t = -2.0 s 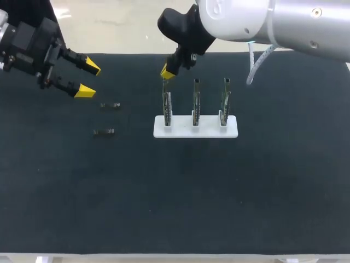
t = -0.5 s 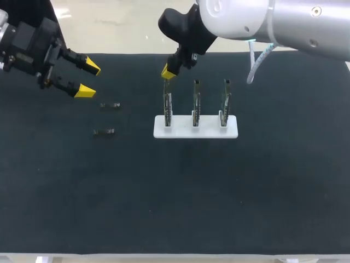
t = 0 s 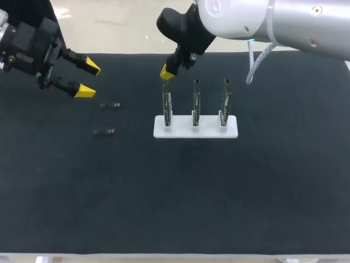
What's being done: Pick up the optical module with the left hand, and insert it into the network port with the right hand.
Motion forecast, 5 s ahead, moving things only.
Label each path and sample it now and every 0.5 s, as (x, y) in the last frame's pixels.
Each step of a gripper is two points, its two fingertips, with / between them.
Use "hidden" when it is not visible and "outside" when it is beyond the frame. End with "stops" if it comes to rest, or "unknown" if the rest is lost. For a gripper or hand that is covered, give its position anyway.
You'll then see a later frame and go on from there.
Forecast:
robot's left gripper: (99, 69)/(93, 96) (99, 69)/(93, 96) (99, 69)/(93, 96) (99, 69)/(93, 96) (99, 69)/(93, 96) (99, 69)/(93, 96) (99, 69)/(93, 96) (83, 75)/(79, 101) (84, 93)/(80, 117) (94, 107)/(89, 130) (94, 108)/(89, 131)
robot's right gripper: (165, 77)/(165, 77) (164, 78)/(164, 78) (175, 66)/(176, 65) (212, 61)/(212, 61) (245, 57)/(245, 56) (249, 63)/(247, 50) (250, 68)/(246, 45) stops

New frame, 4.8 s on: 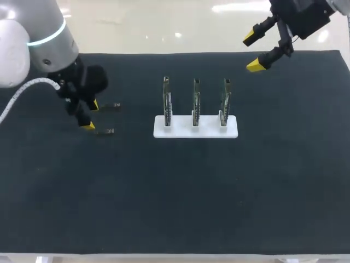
small metal optical module: (104, 132) (104, 132) (104, 132) (104, 132) (104, 130) (106, 121) (105, 96) (101, 71) (99, 68) (115, 60) (138, 53)
robot's left gripper: (95, 107)/(90, 131) (91, 111)/(88, 135) (96, 115)/(95, 139) (97, 118)/(96, 141) (98, 124)/(97, 138) (100, 123)/(99, 133) (99, 97)/(96, 106) (99, 72)/(95, 82) (98, 70)/(94, 81) (107, 61)/(103, 72) (141, 55)/(139, 65)

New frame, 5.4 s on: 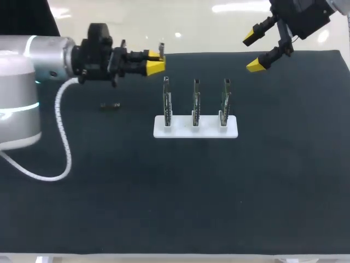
small metal optical module: (161, 53) (177, 55) (177, 54) (177, 54) (177, 54) (177, 54) (177, 54) (177, 54) stops
robot's left gripper: (165, 57)/(163, 68) (179, 58)/(178, 69) (180, 57)/(178, 68) (180, 57)/(178, 68) (180, 57)/(178, 68) (180, 57)/(178, 68) (180, 57)/(178, 68) (180, 57)/(178, 68) (180, 56)/(178, 69) (180, 50)/(177, 75) (151, 52)/(147, 77)
robot's right gripper: (250, 68)/(246, 45) (250, 68)/(246, 45) (250, 68)/(246, 45) (227, 59)/(227, 35) (189, 58)/(196, 34) (174, 56)/(182, 32) (171, 58)/(177, 35) (172, 53)/(175, 41) (174, 48)/(175, 45) stops

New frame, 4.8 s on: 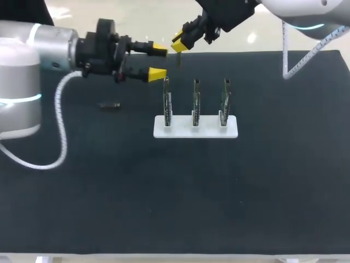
small metal optical module: (179, 56) (179, 56) (177, 55) (188, 61) (194, 68) (196, 70) (197, 71) (196, 73) (196, 73) (196, 74) (196, 76)
robot's left gripper: (167, 50)/(164, 75) (130, 57)/(124, 82) (115, 51)/(106, 75) stops
robot's right gripper: (175, 48)/(176, 44) (176, 48)/(176, 44) (174, 47)/(174, 43) (183, 54)/(183, 50) (190, 62)/(190, 58) (192, 63)/(192, 60) (193, 65)/(193, 61) (193, 66)/(193, 62) stops

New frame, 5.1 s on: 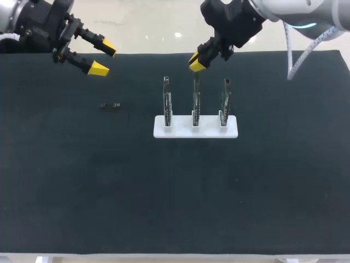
small metal optical module: (196, 76) (197, 79) (197, 83) stops
robot's right gripper: (193, 69)/(193, 65) (193, 67)/(193, 62) (194, 71)/(195, 54) (196, 73)/(196, 72) (197, 76)/(197, 76) (197, 78)/(197, 77) (199, 69)/(199, 69) (230, 53)/(229, 53) (263, 48)/(263, 48) (266, 54)/(262, 41) (267, 59)/(261, 36)

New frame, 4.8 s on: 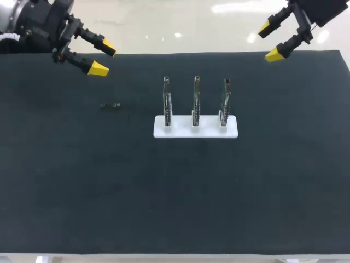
small metal optical module: (110, 106) (110, 106) (110, 106) (110, 106) (110, 106) (110, 106) (110, 106) (110, 106) (110, 106) (110, 104) (108, 93)
robot's left gripper: (116, 51)/(106, 74) (112, 53)/(104, 76) (93, 62)/(87, 83) (92, 75)/(87, 97) (96, 85)/(91, 106) (94, 86)/(89, 107) (99, 90)/(95, 111) (106, 93)/(102, 112) (105, 93)/(101, 113) (106, 96)/(103, 116) (107, 101)/(105, 111)

